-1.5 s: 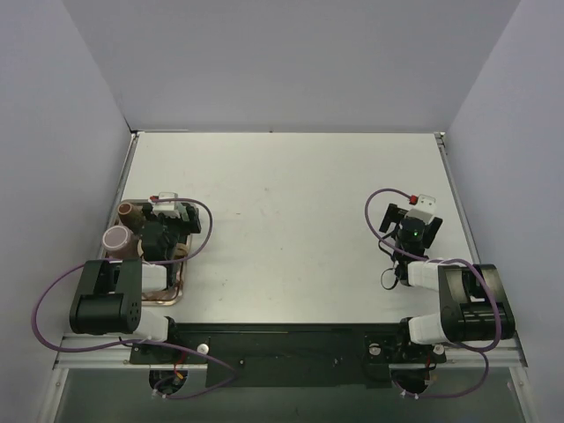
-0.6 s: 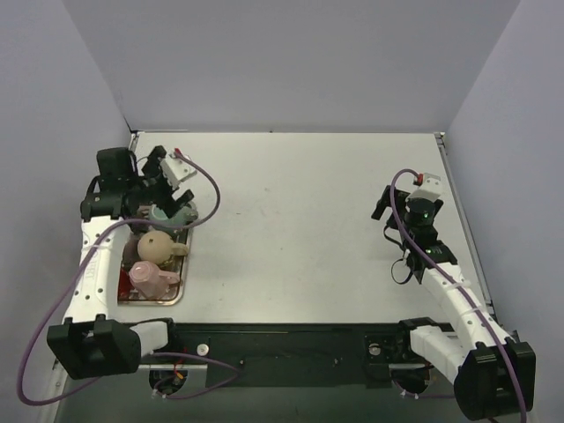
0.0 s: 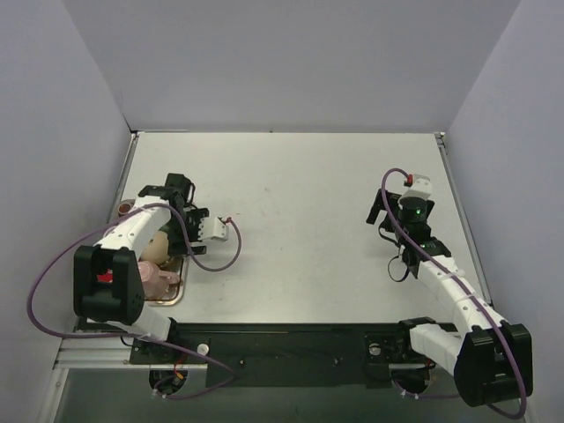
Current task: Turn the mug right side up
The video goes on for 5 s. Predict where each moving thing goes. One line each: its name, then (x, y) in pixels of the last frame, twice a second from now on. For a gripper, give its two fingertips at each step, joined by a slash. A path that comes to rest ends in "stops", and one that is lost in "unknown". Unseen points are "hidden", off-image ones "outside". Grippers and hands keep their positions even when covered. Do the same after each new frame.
tan round mug: (158, 248) (174, 233) (189, 219) (224, 206) (246, 207) (284, 215) (384, 219) (392, 224) stops
pink mug: (151, 279) (151, 279) (151, 279) (151, 279) (151, 279) (151, 279) (151, 279) (151, 279) (152, 277) (176, 256) (221, 222)
robot's left gripper: (186, 233)/(184, 258) (181, 250)/(180, 256) (193, 222)/(193, 228) (232, 181)/(235, 184) (250, 176)/(251, 178) (235, 168)/(248, 181) (194, 215)/(206, 240) (177, 262)/(179, 287) (170, 274)/(170, 281) (189, 233)/(190, 238) (235, 199)/(238, 203)
robot's right gripper: (373, 208)/(401, 215) (370, 211)/(399, 217) (366, 207)/(395, 212) (285, 217)/(309, 204) (242, 218)/(253, 209) (268, 220)/(269, 220) (368, 222)/(370, 222) (372, 220)/(379, 223) (367, 207)/(389, 213) (357, 212)/(382, 214) (273, 231)/(289, 217)

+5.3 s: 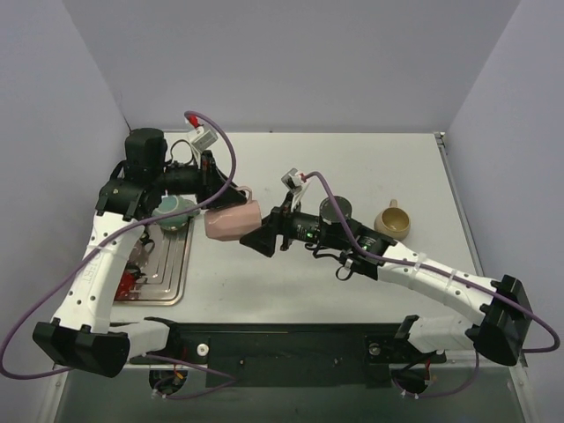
pink mug: (233, 219) (296, 208) (345, 209) (351, 212) (353, 213) (353, 213) (353, 213) hidden hidden (353, 213) (353, 213)
green mug: (170, 211) (170, 211) (170, 211) (170, 211) (170, 211) (170, 211) (184, 201) (223, 200) (240, 201) (257, 203) (291, 208)
robot's left gripper: (245, 195)/(247, 198) (226, 178)/(244, 196) (184, 187)/(207, 209) (188, 197)/(201, 221) (192, 193)/(194, 211) (191, 202)/(191, 208) (193, 194)/(196, 199) (228, 173)/(233, 178) (246, 176)/(250, 179) (255, 170)/(259, 174) (202, 156)/(226, 173)
robot's right gripper: (242, 237)/(252, 226) (268, 222)/(269, 221) (334, 216)/(335, 216) (333, 214)/(351, 214) (334, 202)/(362, 201) (335, 210)/(363, 208) (330, 212)/(359, 208) (276, 222)/(299, 210) (246, 212)/(266, 202) (244, 209)/(245, 209) (288, 203)/(288, 203)

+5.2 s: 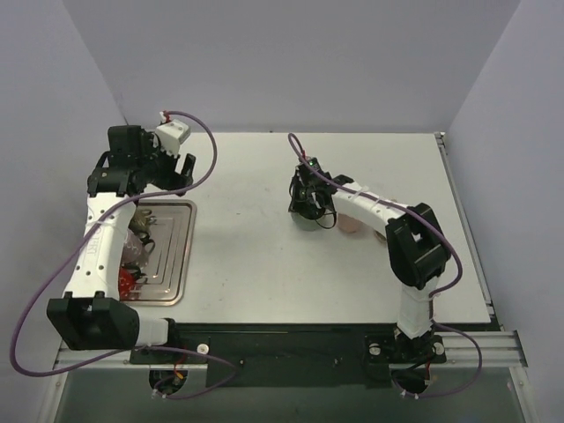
mauve mug with black handle: (120, 241) (120, 241) (120, 241) (120, 241) (127, 236) (167, 221) (227, 212) (264, 226) (298, 245) (305, 253) (308, 252)
robot's left gripper: (166, 167)/(193, 181) (146, 194)/(168, 214) (138, 220)/(146, 241) (134, 230)/(140, 248) (141, 237)/(142, 241) (174, 188)/(177, 192) (236, 184)/(238, 187) (243, 173)/(253, 192) (178, 201)/(200, 225) (140, 249)/(153, 270) (129, 261)/(135, 285)
robot's right gripper: (289, 210)/(290, 210) (281, 203)/(297, 205) (282, 195)/(304, 194) (288, 207)/(312, 205) (290, 210)/(314, 207) (283, 213)/(308, 206) (249, 222)/(268, 210) (243, 213)/(243, 213) (286, 253)/(286, 252) (292, 258)/(293, 258) (280, 259)/(297, 254)

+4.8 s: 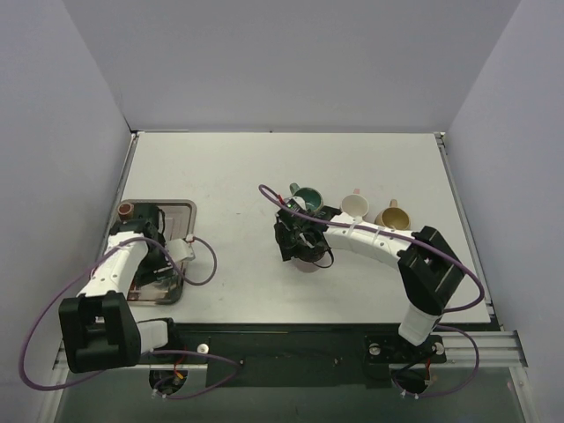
red mug: (112, 279) hidden hidden (196, 217) (252, 219) hidden (359, 267) stops
robot's left gripper: (133, 263)/(141, 286) (126, 261)/(130, 283) (141, 252)/(142, 255) (204, 191)/(206, 194) (261, 193)/(262, 197) (229, 175)/(247, 198) (165, 189)/(184, 212) (155, 189)/(170, 213) (149, 194)/(155, 219) (145, 198)/(148, 211) (143, 210)/(143, 211)
robot's right gripper: (285, 258)/(297, 255) (279, 252)/(297, 246) (285, 250)/(304, 244) (275, 232)/(302, 218) (250, 228)/(262, 217) (307, 229)/(308, 229) (348, 269)/(349, 269) (332, 268)/(348, 266) (336, 253)/(362, 250) (345, 255)/(372, 253) (347, 254)/(374, 251)

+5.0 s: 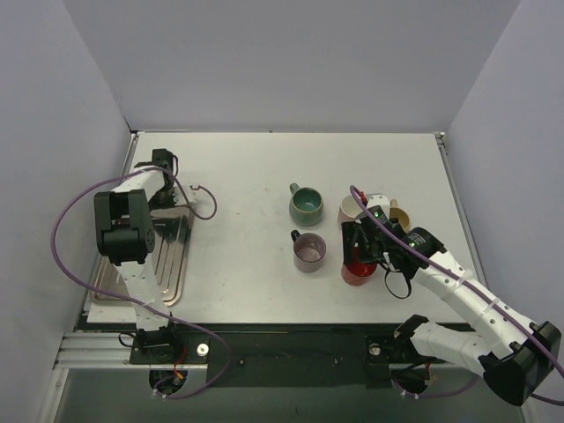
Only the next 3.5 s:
small brown mug: hidden (167, 196) (252, 189) (277, 209) hidden (405, 270) (405, 270) hidden
robot's left gripper: (143, 210)/(143, 211) (165, 171)/(165, 171) (262, 171)/(262, 171) (286, 189)/(286, 189) (248, 167)/(269, 189) (168, 190)/(197, 199) (166, 199)/(194, 206) (164, 220)/(192, 218)
robot's right gripper: (347, 254)/(374, 251) (358, 237)/(387, 236) (299, 229)/(320, 217) (273, 211)/(286, 203) (329, 214)/(330, 214) (392, 266)/(393, 266) (379, 261)/(398, 268) (404, 234)/(432, 244)

